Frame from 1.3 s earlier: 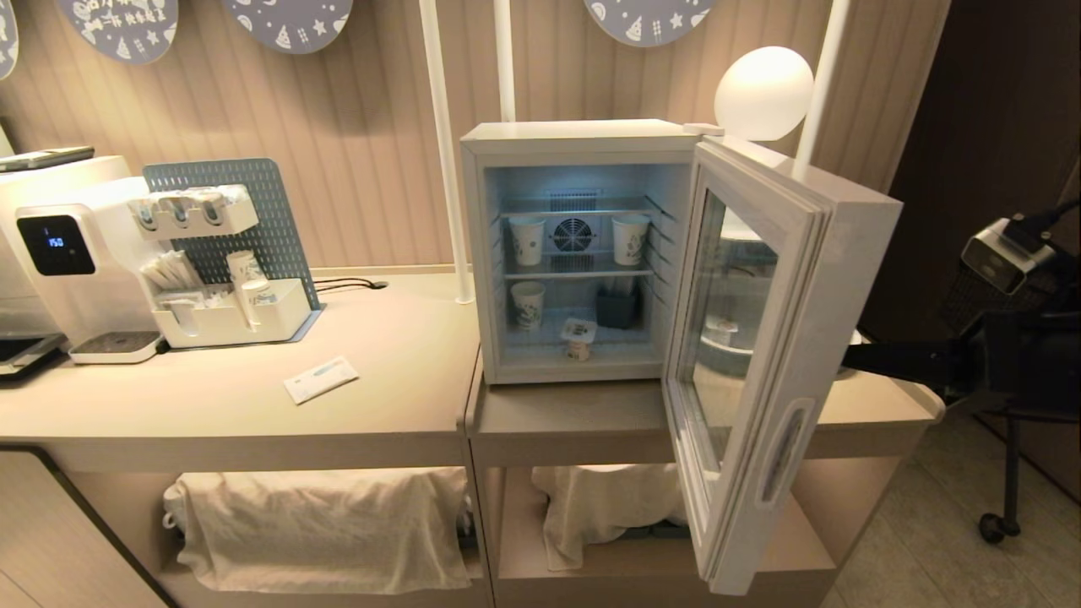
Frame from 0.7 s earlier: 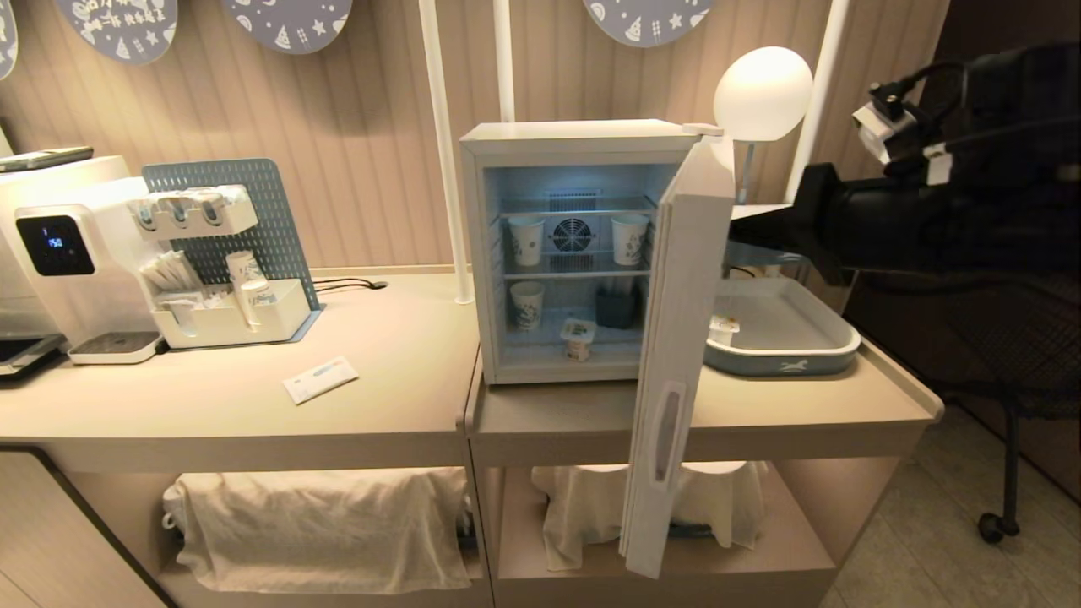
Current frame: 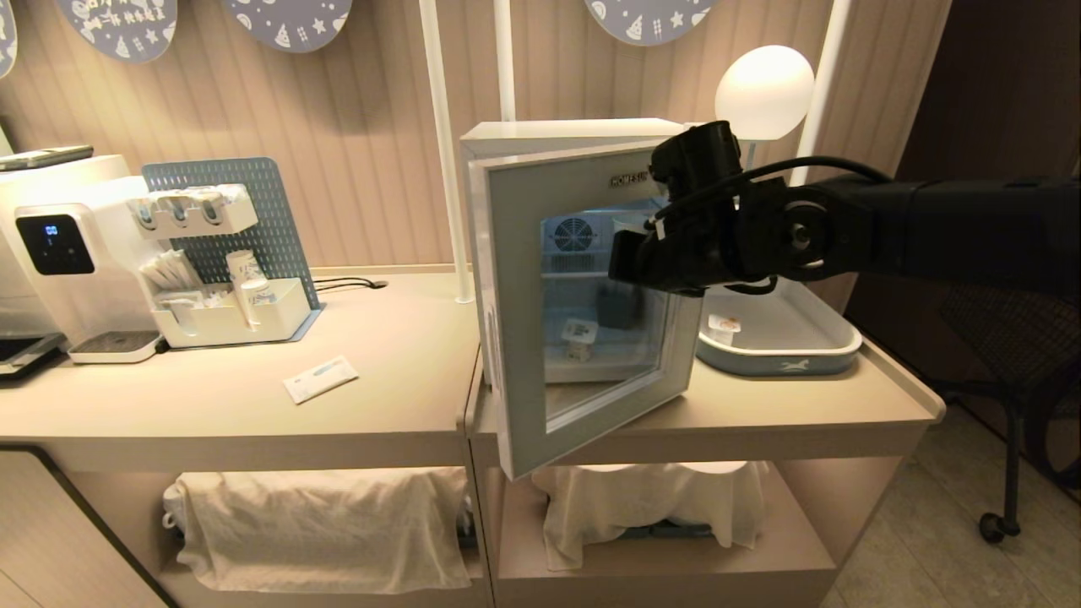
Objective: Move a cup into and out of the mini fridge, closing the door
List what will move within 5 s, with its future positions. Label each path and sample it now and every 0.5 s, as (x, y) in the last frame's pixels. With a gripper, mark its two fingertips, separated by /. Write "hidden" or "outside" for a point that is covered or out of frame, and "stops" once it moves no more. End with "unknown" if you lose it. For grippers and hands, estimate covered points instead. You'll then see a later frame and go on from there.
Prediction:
mini fridge glass door: (595, 297) (588, 283) (589, 279) stops
robot's right gripper: (618, 272)/(620, 273) (621, 249)/(623, 249) (615, 238)/(616, 238) (604, 254)/(606, 254) (596, 258)/(597, 257) (593, 263)/(595, 263) (593, 267)/(595, 267) (609, 257)/(610, 256) (816, 138)/(818, 137) outside outside

